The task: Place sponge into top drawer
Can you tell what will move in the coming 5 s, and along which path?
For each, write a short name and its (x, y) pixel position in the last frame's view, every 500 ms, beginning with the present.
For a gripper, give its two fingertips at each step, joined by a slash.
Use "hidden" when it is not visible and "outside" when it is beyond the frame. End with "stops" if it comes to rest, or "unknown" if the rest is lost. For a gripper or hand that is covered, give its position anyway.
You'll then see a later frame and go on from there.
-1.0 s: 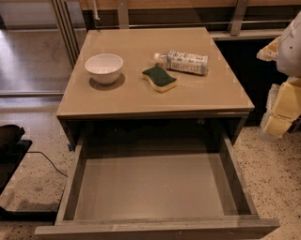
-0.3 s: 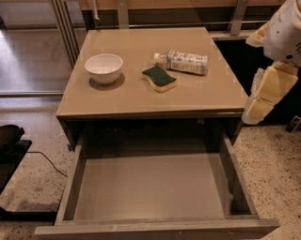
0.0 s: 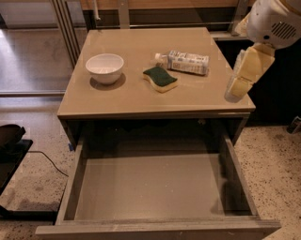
robot gripper with yellow fingers: (231, 99)/(233, 85) (230, 95)/(232, 81) (217, 92)/(221, 79) (198, 88)/(205, 75) (178, 88)/(186, 73) (159, 87)/(168, 71) (151, 87)/(162, 71) (151, 90)/(166, 72) (148, 93)/(167, 74) (146, 94)/(167, 75) (143, 95)/(166, 76)

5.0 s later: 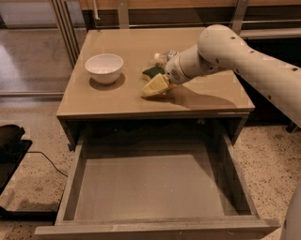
green and yellow sponge: (159, 79) (156, 80) (153, 81) (154, 79) (163, 84) (175, 91) (188, 98) (182, 122) (176, 146) (170, 154) (166, 158)
robot gripper with yellow fingers: (143, 95)/(166, 76) (146, 92)/(164, 77) (148, 89)/(162, 77) (149, 87)/(163, 75) (157, 93)/(172, 79) (170, 102)/(185, 85) (182, 112)/(198, 91) (178, 135)/(191, 115) (173, 158)/(185, 139) (167, 165)/(179, 148) (163, 168)/(175, 152)

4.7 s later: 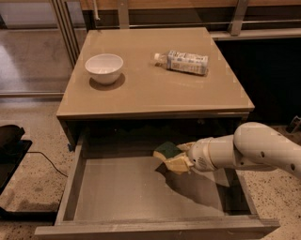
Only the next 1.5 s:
green and yellow sponge: (169, 154) (164, 160) stops
robot gripper with yellow fingers: (167, 165)/(179, 148) (161, 170)/(173, 153) stops

